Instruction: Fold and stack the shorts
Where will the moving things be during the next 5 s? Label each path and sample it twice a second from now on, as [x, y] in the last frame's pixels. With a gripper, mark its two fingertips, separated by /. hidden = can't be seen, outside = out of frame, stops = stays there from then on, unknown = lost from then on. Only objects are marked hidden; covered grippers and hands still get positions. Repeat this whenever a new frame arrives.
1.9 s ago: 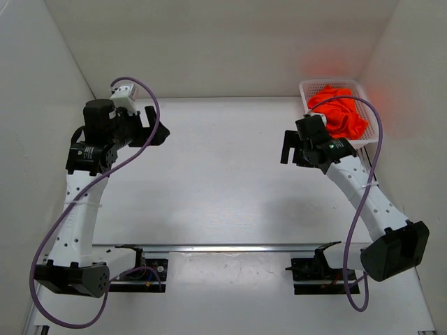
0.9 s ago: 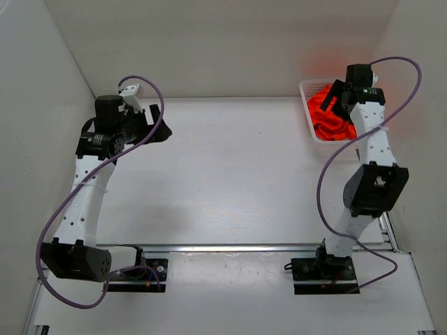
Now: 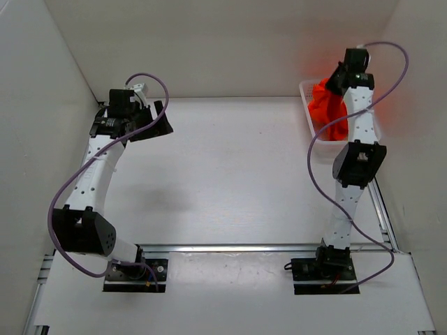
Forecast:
orange shorts: [334, 110] [265, 162] [213, 202] [213, 201] [212, 198] [216, 174] [217, 165] [217, 165] [217, 165] [214, 165] [212, 165]
robot's left gripper: [150, 135]/[172, 129] [135, 135]/[155, 125] [148, 159]/[163, 152] [159, 213]/[178, 201] [165, 199]/[165, 199] [169, 135]/[169, 135] [161, 147]/[175, 142] [178, 192]/[193, 190] [183, 189]/[183, 189] [140, 158]/[159, 150] [155, 220]/[174, 207]
robot's right gripper: [327, 86]/[328, 87] [288, 35]/[290, 35] [256, 149]/[272, 152] [261, 200]/[283, 203] [260, 203]/[260, 203] [271, 184]/[272, 184] [265, 168]/[285, 176] [275, 182]/[296, 190] [277, 182]/[298, 190] [278, 183]/[299, 191] [272, 184]/[293, 192]

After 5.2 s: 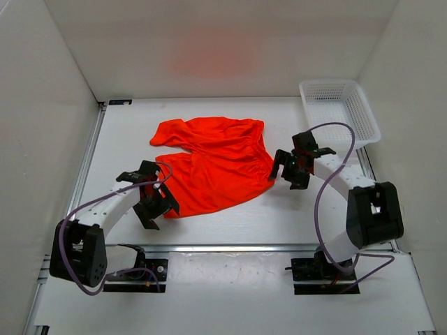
orange shorts: [212, 165] [213, 163] [212, 134] [224, 165] [224, 167] [224, 155] [225, 117] [209, 137] [213, 166] [220, 175] [226, 179]
robot's left gripper: [159, 227]/[177, 214] [172, 208]/[172, 208] [147, 123]/[147, 123] [144, 203]/[161, 191] [154, 203]/[170, 191] [167, 190]/[167, 190] [145, 107]/[145, 107] [102, 85]/[102, 85] [103, 84]/[103, 84] [144, 122]/[160, 110] [182, 194]/[182, 194]
robot's right gripper: [269, 179]/[289, 187] [271, 176]/[276, 178] [274, 134]/[275, 134] [282, 194]/[300, 203] [276, 195]/[292, 205] [280, 196]/[280, 196] [287, 109]/[287, 109] [306, 131]/[306, 131] [315, 132]/[315, 132] [272, 136]/[293, 141] [278, 185]/[299, 192]

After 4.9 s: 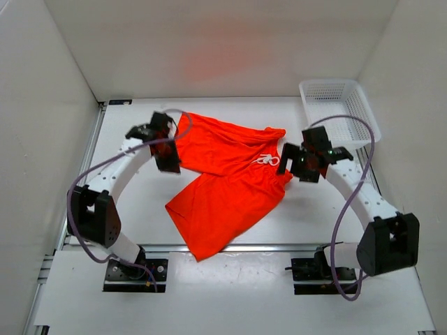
orange shorts: [226, 179] [226, 179] [226, 179] [226, 179] [224, 178] [214, 175] [212, 170] [211, 167] [211, 167] [212, 165] [214, 161]
robot's left gripper: [179, 172]/[179, 172] [184, 215]/[190, 213] [187, 212]/[188, 212] [185, 210]/[185, 210] [175, 195]/[175, 195] [152, 178]/[152, 178] [143, 162]/[159, 155] [148, 213]/[164, 201] [159, 220]/[169, 211] [163, 199]/[163, 199] [144, 175]/[144, 175]
robot's right gripper: [277, 173]/[299, 179] [277, 188]/[298, 194] [277, 187]/[298, 193] [277, 186]/[298, 193] [274, 188]/[293, 194] [278, 183]/[278, 183] [268, 187]/[283, 196] [273, 183]/[289, 192] [273, 186]/[289, 195] [271, 190]/[280, 196] [281, 183]/[282, 183]

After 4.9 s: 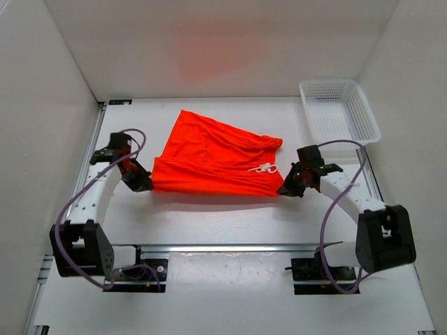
orange shorts: [213, 159] [218, 168] [221, 173] [221, 173] [223, 169] [224, 167] [227, 159] [232, 152] [233, 153] [234, 152] [236, 149]
robot's left gripper: [152, 187]/[152, 187] [148, 202]/[148, 202] [150, 202]/[150, 202] [150, 197]/[150, 197] [149, 193]/[149, 193] [147, 182]/[147, 182] [167, 125]/[167, 125] [171, 123]/[187, 114] [168, 169]/[186, 161] [185, 165]/[186, 165] [169, 147]/[169, 147]
robot's right gripper: [279, 192]/[279, 192] [283, 200]/[298, 210] [273, 205]/[287, 215] [262, 207]/[272, 218] [273, 208]/[273, 208] [288, 215]/[288, 215] [295, 187]/[295, 187] [290, 150]/[307, 164] [280, 171]/[298, 184] [281, 176]/[291, 184] [283, 160]/[285, 161]

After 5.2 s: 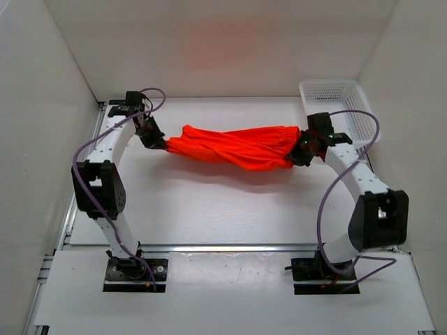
orange shorts: [237, 147] [229, 193] [228, 197] [228, 197] [228, 197] [228, 197] [228, 197] [228, 197] [229, 194] [236, 190] [236, 188]
robot's left gripper: [166, 148]/[166, 148] [152, 196]/[169, 185] [164, 166]/[169, 164] [162, 173]/[170, 169] [164, 165]/[171, 162] [176, 177]/[179, 176] [172, 170]/[180, 167] [167, 167]/[175, 164] [160, 181]/[167, 177] stops
robot's right gripper: [286, 159]/[288, 161] [290, 207]/[309, 221] [302, 193]/[303, 193] [299, 200]/[305, 203] [304, 183]/[307, 185] [286, 193]/[286, 193] [287, 171]/[308, 181] [284, 210]/[302, 224] [289, 207]/[289, 207] [301, 175]/[304, 176] [272, 172]/[275, 172]

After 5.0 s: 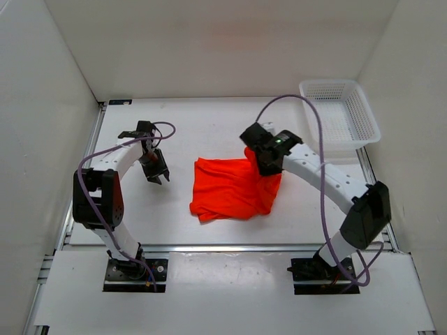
orange shorts: [236, 188] [216, 191] [213, 190] [212, 189] [209, 189] [200, 188] [199, 187] [199, 185] [202, 179] [206, 173] [207, 172]
robot's left gripper: [161, 183]/[168, 180] [148, 180]/[156, 176] [167, 167]/[183, 163] [194, 172]/[213, 170] [199, 165]/[199, 165] [160, 189]/[180, 180] [158, 196]/[178, 187] [163, 191]/[182, 183] [169, 179]/[188, 172] [166, 145]/[186, 137] [139, 143]/[163, 134]
robot's right gripper: [269, 173]/[272, 172] [204, 192]/[222, 178] [265, 174]/[279, 174] [266, 179]/[281, 179] [269, 179]/[283, 180] [266, 182]/[286, 183] [237, 190]/[258, 192] [219, 202]/[238, 201] [235, 185]/[239, 185] [248, 157]/[272, 159] [298, 157]/[325, 165]

